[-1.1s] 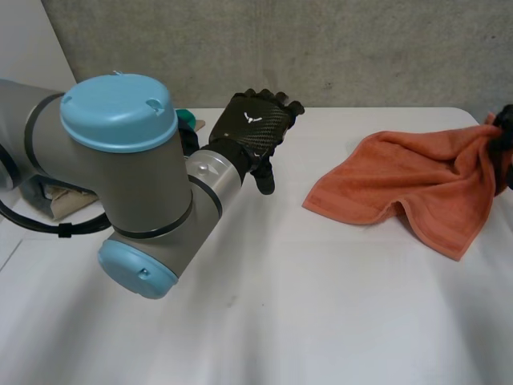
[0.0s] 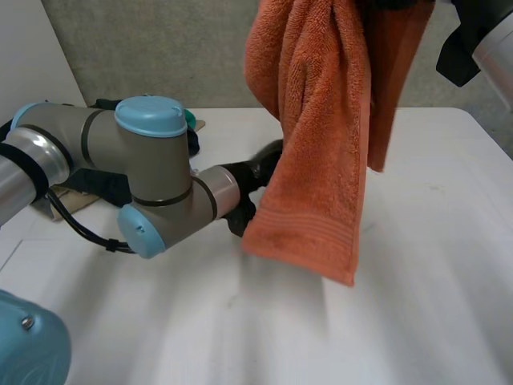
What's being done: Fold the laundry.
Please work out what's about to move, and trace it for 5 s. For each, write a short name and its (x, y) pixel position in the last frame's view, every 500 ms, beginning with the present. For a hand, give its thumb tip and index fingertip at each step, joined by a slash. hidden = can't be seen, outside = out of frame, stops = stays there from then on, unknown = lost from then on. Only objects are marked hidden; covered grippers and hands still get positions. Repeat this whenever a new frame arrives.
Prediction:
orange towel: (329, 124) (271, 138) (272, 201) (236, 192) (228, 183) (252, 196) (275, 208) (279, 213) (279, 215) (290, 201) (303, 183)
left robot hand: (290, 190)/(313, 146) (212, 79)/(223, 40) (204, 147)/(236, 104) (164, 108)/(191, 71) (156, 90)/(183, 55) (178, 148)/(201, 115) (199, 207)/(218, 176) (194, 221)/(227, 164) (180, 200)/(212, 155) (151, 169)/(174, 138) (119, 136)/(130, 119)
right robot hand: (385, 5)/(365, 2) (366, 204)/(345, 166) (346, 172)/(311, 104) (305, 153)/(292, 140) (282, 209)/(258, 148) (315, 215)/(293, 168) (347, 220)/(328, 188) (355, 241)/(333, 193) (368, 242)/(357, 215) (425, 199)/(414, 177) (494, 144)/(479, 124)

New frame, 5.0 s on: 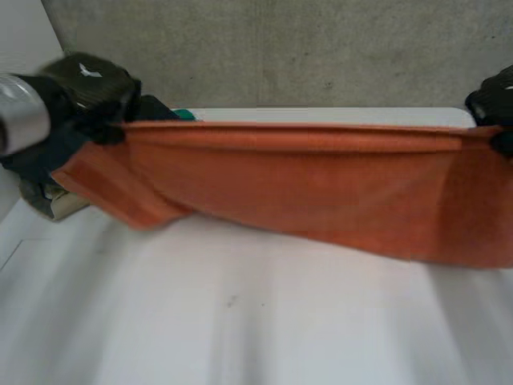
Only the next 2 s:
orange towel: (303, 183) (300, 179) (296, 175) (293, 172) (294, 176)
left robot hand: (119, 136)/(130, 119) (123, 158)/(134, 141) (127, 180)/(138, 164) (131, 202)/(143, 187) (128, 195)/(138, 183)
right robot hand: (494, 144)/(479, 124) (473, 163)/(460, 143) (453, 182)/(441, 162) (433, 201)/(422, 181) (440, 213)/(431, 196)

